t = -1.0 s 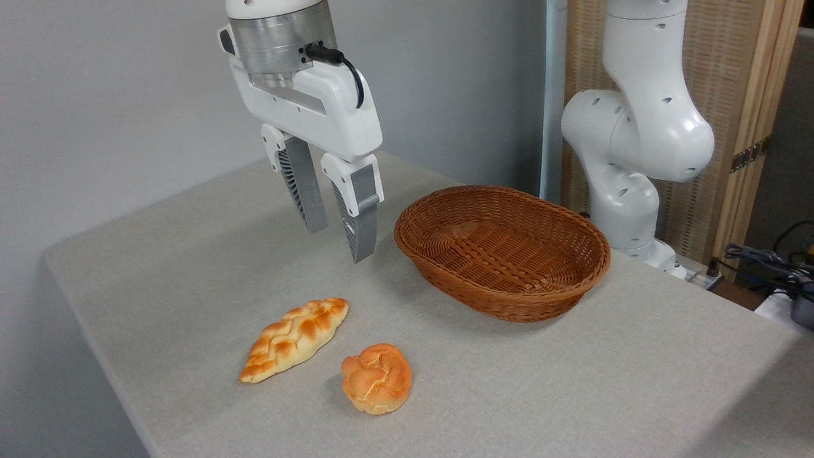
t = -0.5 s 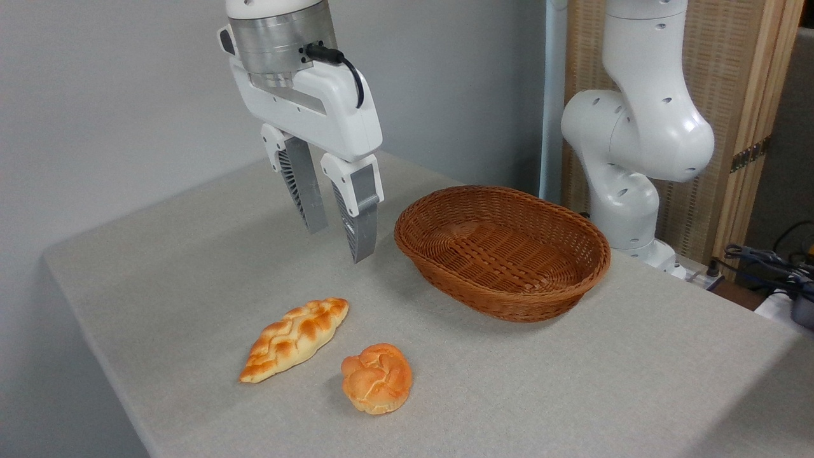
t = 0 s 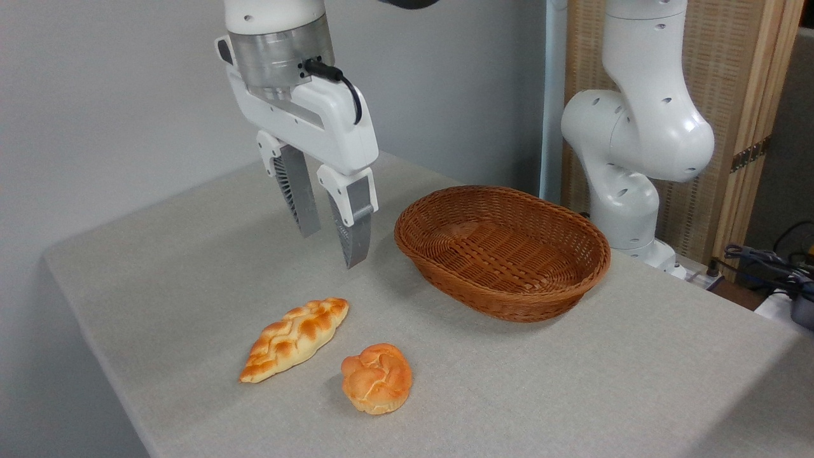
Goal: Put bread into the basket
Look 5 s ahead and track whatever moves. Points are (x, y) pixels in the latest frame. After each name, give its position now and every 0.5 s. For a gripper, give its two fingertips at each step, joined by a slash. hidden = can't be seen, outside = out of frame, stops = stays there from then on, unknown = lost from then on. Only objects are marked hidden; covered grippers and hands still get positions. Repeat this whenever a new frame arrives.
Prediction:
long braided bread: (295, 340) (295, 340) (295, 340) (295, 340) (295, 340) (294, 340) (317, 308) (357, 256) (394, 215) (426, 219) (457, 223)
robot gripper: (310, 234)/(356, 265) (301, 275)/(345, 305) (289, 296)/(331, 327) (279, 314)/(320, 346) (282, 322)/(322, 350) (287, 327)/(318, 348) (311, 297)/(337, 312) (349, 244)/(373, 258) (385, 203)/(408, 216) (416, 209)/(440, 222) (447, 214)/(471, 227)

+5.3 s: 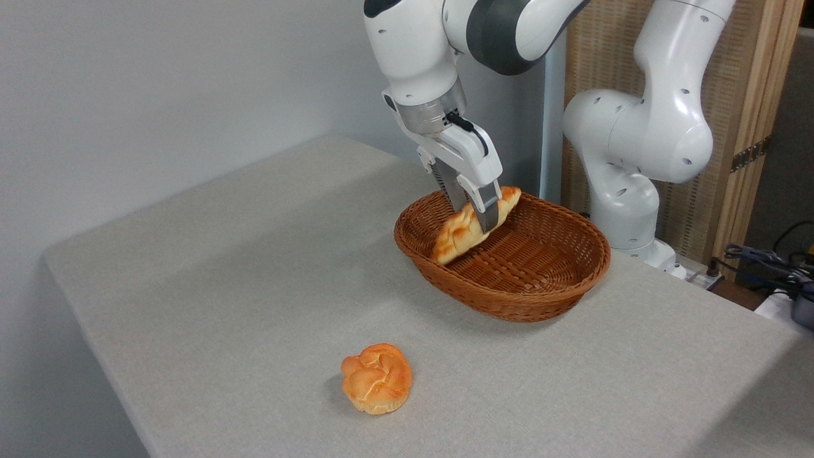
long braided bread: (476, 225) (482, 238) stops
robot gripper: (466, 218)/(490, 230) (420, 176)/(453, 198) (351, 170)/(389, 202) (309, 185)/(347, 218) (299, 195)/(336, 225) (302, 195)/(341, 223) (304, 195)/(346, 222) (304, 194)/(348, 221) (307, 196)/(350, 223) (307, 198)/(348, 225) (299, 207)/(342, 235)

